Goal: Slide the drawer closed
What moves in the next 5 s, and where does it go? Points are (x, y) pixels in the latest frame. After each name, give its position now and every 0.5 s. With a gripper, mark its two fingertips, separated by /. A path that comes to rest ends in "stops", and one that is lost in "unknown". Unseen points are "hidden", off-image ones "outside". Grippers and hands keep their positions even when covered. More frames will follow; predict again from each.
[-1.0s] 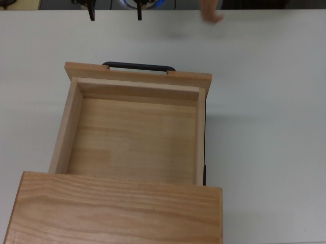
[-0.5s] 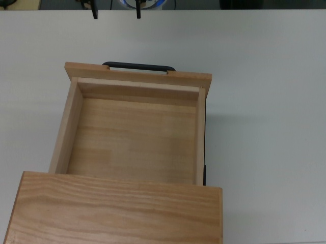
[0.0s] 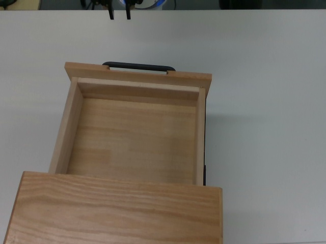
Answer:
wooden drawer with black handle: (134, 128) (134, 128) (134, 128) (133, 134) (130, 167) (125, 211) (122, 239) stops
gripper: (113, 17)/(129, 17) (123, 28)/(124, 28) (127, 47)/(127, 47) (126, 68)/(127, 68) (128, 105)/(128, 105) (129, 149)/(129, 149) (126, 177)/(126, 177) (126, 180)/(126, 180) (128, 141)/(129, 141) (139, 44)/(144, 43) (128, 22)/(158, 21)

